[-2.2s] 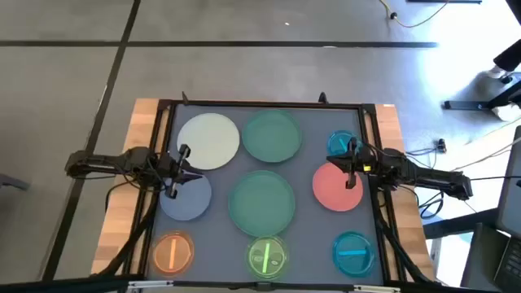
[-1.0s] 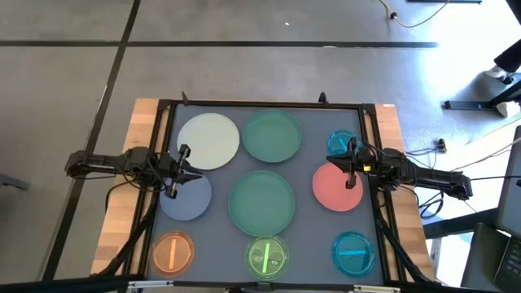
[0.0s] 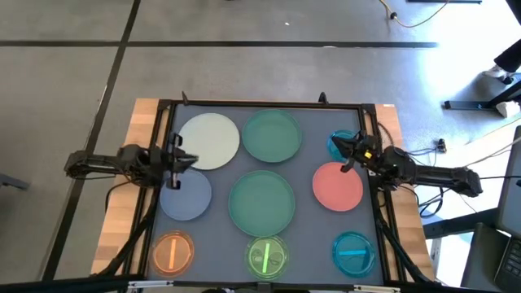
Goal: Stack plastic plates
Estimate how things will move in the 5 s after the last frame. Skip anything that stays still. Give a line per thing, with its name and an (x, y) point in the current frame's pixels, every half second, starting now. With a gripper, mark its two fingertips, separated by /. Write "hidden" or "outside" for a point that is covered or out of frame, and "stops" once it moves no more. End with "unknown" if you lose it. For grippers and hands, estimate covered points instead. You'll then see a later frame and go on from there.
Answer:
green plate: (261, 203) (261, 203) (261, 203) (261, 203) (261, 203) (261, 203) (261, 203) (263, 203) (265, 203) (266, 202) (267, 193)
robot's left gripper: (198, 155)/(198, 157) (198, 140)/(198, 141) (202, 142)/(202, 144) (206, 150)/(206, 152) (211, 150)/(211, 152) (206, 143)/(206, 144) (207, 147)/(207, 149) stops
robot's right gripper: (331, 138)/(331, 137) (306, 134)/(306, 133) (275, 146)/(275, 145) (263, 155)/(263, 154) (256, 156)/(256, 156) (250, 162)/(250, 162) (272, 180)/(275, 172) (282, 180)/(287, 173) (281, 181)/(283, 177) (281, 176)/(281, 176) (280, 165)/(280, 165)

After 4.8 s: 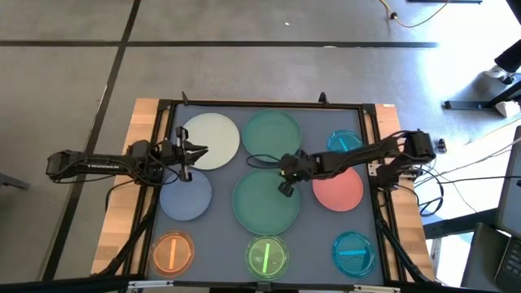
green plate: (266, 202) (267, 180) (268, 158) (269, 137) (269, 139) (269, 139) (269, 139) (270, 139) (272, 139) (276, 140) (280, 141)
white plate: (208, 141) (208, 141) (208, 141) (208, 141) (208, 141) (208, 141) (208, 141) (208, 140) (211, 136) (217, 134) (217, 142)
robot's right gripper: (280, 173)/(280, 173) (283, 145)/(283, 145) (290, 113)/(290, 113) (290, 117)/(292, 116) (277, 129)/(281, 123) (256, 164)/(257, 155) (233, 162)/(234, 153) (227, 163)/(227, 155) (227, 161)/(228, 154) (227, 156)/(227, 156) (222, 160)/(222, 160)

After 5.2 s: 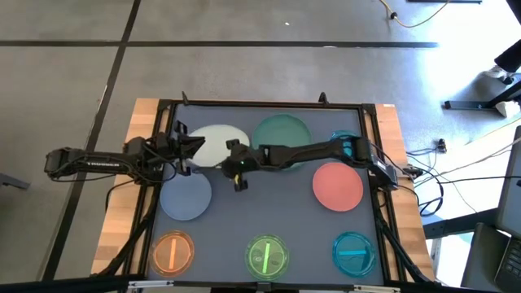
green plate: (282, 142) (282, 142) (282, 142) (283, 138) (287, 130) (287, 130) (288, 130) (288, 129) (288, 132) (288, 130) (279, 135)
green plate: (282, 142) (282, 142) (282, 142) (283, 139) (287, 131) (287, 131) (288, 131) (288, 129) (288, 132) (288, 131) (279, 136)
white plate: (217, 146) (234, 168) (251, 190) (267, 194) (275, 190) stops
robot's left gripper: (204, 138)/(204, 139) (202, 137)/(202, 138) (202, 137)/(202, 139) (207, 150)/(207, 152) (208, 152)/(207, 154) (209, 155)/(208, 157) (209, 153)/(209, 155) stops
robot's right gripper: (221, 167)/(221, 167) (239, 199)/(239, 199) (259, 221)/(259, 221) (272, 223)/(272, 223) (273, 227)/(273, 224) (271, 189)/(272, 179) (275, 154)/(278, 147) (272, 154)/(275, 147) (271, 157)/(274, 150) (274, 154)/(275, 150) (272, 158)/(272, 157)

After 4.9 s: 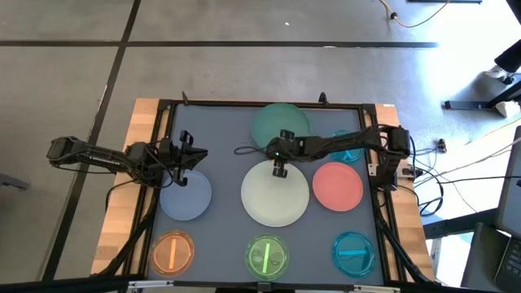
green plate: (281, 129) (272, 158) (278, 190) stops
green plate: (281, 130) (272, 159) (278, 190) stops
pink plate: (338, 186) (338, 186) (338, 186) (338, 186) (338, 186) (338, 186) (337, 185) (330, 183) (301, 183) (282, 190) (278, 187)
robot's right gripper: (273, 155)/(273, 154) (272, 187)/(272, 186) (281, 218)/(281, 217) (281, 221)/(280, 217) (293, 223)/(293, 214) (326, 210)/(329, 204) (325, 211)/(328, 205) (326, 203)/(326, 202) (299, 207)/(299, 207) (283, 212)/(283, 212) (278, 214)/(278, 211)

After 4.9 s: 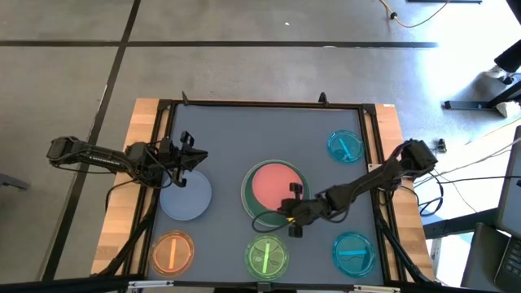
pale blue plate: (186, 195) (186, 195) (186, 195) (186, 195) (186, 195) (186, 195) (186, 195) (187, 194) (188, 192) (192, 186) (203, 183)
robot's left gripper: (207, 153)/(207, 154) (213, 158)/(213, 160) (229, 178)/(229, 180) (233, 181)/(233, 183) (210, 188)/(210, 196) (192, 198)/(194, 206) (190, 206)/(192, 214) (194, 212)/(195, 219) (194, 213)/(194, 217) (194, 210)/(194, 211) (201, 205)/(201, 205)
robot's right gripper: (278, 212)/(278, 211) (271, 217)/(271, 209) (267, 217)/(267, 208) (266, 217)/(266, 208) (266, 217)/(266, 208) (267, 217)/(267, 208) (267, 217)/(267, 208) (267, 217)/(267, 209) (267, 217)/(267, 209) (267, 218)/(267, 210) (274, 215)/(274, 206)

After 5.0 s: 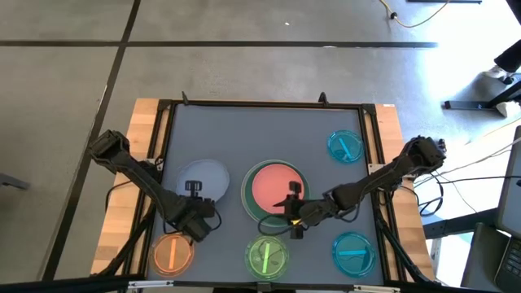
pale blue plate: (203, 183) (230, 184) (258, 185) (279, 187) stops
translucent orange plate: (173, 253) (173, 253) (173, 253) (173, 253) (173, 253) (173, 253) (173, 253) (177, 243) (193, 248) (189, 247) (183, 245)
robot's left gripper: (201, 205)/(201, 205) (229, 208)/(228, 208) (261, 208)/(260, 209) (265, 204)/(265, 206) (257, 206)/(255, 212) (238, 213)/(236, 219) (198, 230)/(197, 236) (183, 229)/(183, 234) (183, 229)/(183, 234) (191, 222)/(191, 228) (192, 227)/(192, 227)
robot's right gripper: (274, 215)/(274, 206) (281, 209)/(282, 200) (289, 201)/(290, 193) (289, 201)/(290, 193) (294, 212)/(294, 204) (300, 220)/(300, 211) (296, 222)/(297, 214) stops

